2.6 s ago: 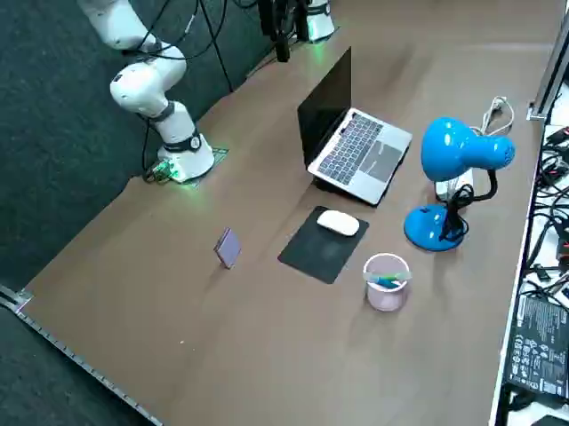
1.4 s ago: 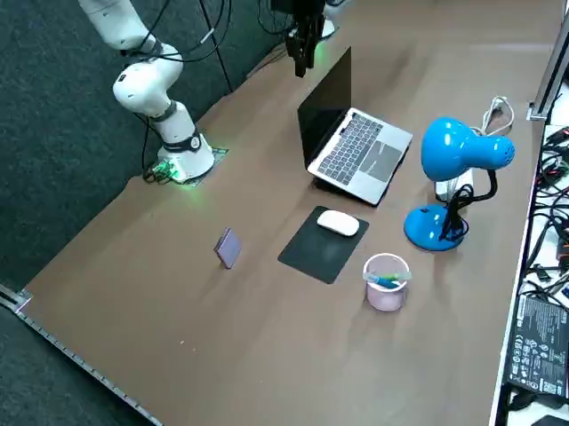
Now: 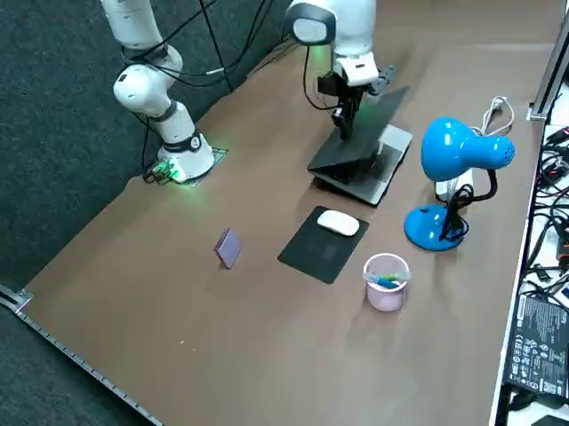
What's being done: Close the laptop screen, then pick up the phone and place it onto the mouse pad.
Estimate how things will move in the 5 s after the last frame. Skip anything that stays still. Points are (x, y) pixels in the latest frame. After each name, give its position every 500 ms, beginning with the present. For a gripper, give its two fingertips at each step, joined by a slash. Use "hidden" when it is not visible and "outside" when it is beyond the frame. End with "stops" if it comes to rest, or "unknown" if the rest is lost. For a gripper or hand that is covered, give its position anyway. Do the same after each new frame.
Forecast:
lavender folding phone: (228, 248) (228, 248) (228, 248) (228, 248) (228, 248) (228, 248) (228, 248) (228, 248) (228, 248) (241, 244) (267, 237)
black robot gripper: (345, 138)/(348, 135) (356, 150)/(358, 146) (324, 161)/(327, 157) (292, 172)/(295, 168) (268, 186)/(272, 181) (248, 202)/(252, 195) (241, 219)/(246, 209) (237, 233)/(242, 221) (233, 243)/(238, 231) (244, 244)/(248, 233) (269, 237)/(274, 226)

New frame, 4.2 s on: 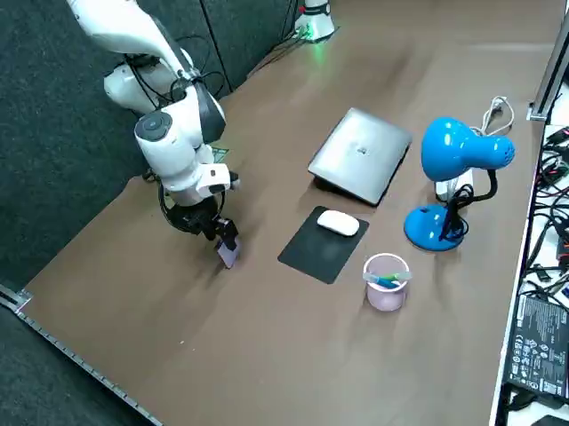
lavender folding phone: (228, 248) (254, 241) (280, 233) (307, 226) (330, 239) (330, 244) (330, 249) (326, 249) (322, 249) stops
black robot gripper: (231, 248)/(236, 236) (257, 241)/(261, 230) (282, 234)/(287, 223) (308, 227)/(312, 217) (331, 239)/(335, 226) (333, 244)/(338, 232) (335, 249)/(341, 237) (329, 221)/(334, 209) (322, 193)/(327, 182) (315, 160)/(321, 145) (307, 113)/(319, 91)

